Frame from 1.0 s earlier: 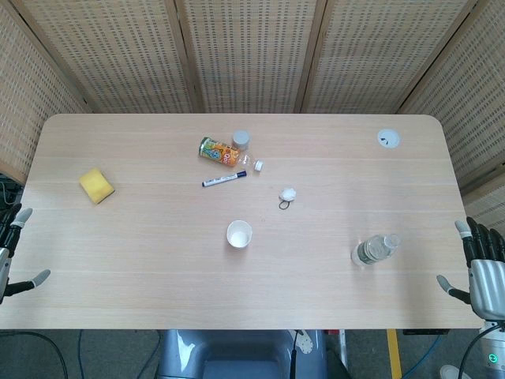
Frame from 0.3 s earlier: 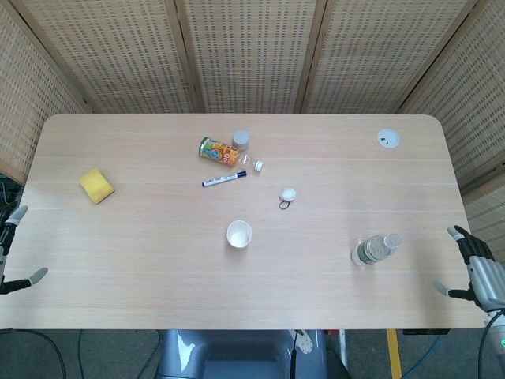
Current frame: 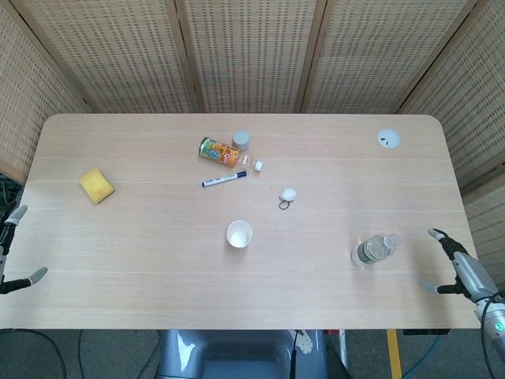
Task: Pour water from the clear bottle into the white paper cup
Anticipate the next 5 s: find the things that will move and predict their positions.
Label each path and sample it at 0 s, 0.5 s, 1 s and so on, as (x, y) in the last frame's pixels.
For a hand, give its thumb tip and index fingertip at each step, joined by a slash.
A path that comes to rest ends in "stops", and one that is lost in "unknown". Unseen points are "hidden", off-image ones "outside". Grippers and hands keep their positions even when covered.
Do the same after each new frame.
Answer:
clear plastic water bottle: (374, 249) (374, 249) (372, 250) (372, 238) (355, 220) (324, 210) (296, 211) (286, 214) stops
right robot hand: (421, 283)/(428, 231) (368, 265)/(374, 217) (361, 262)/(366, 214) (357, 248)/(362, 223) (341, 231)/(345, 207) (319, 221)/(320, 195) (294, 222)/(291, 195) (283, 224)/(280, 197) stops

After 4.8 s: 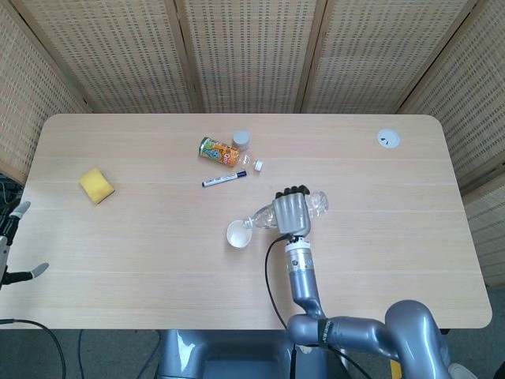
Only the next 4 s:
clear plastic water bottle: (288, 211) (287, 211) (287, 210) (284, 211) (305, 210) (330, 212) (332, 221) (329, 225) (328, 226)
right robot hand: (282, 223)/(278, 197) (280, 223)/(276, 197) (280, 222)/(276, 196) (281, 223)/(277, 195) (296, 222)/(299, 198) (313, 222)/(322, 203) (317, 230)/(322, 210) (317, 236)/(323, 201) (326, 240)/(334, 193)

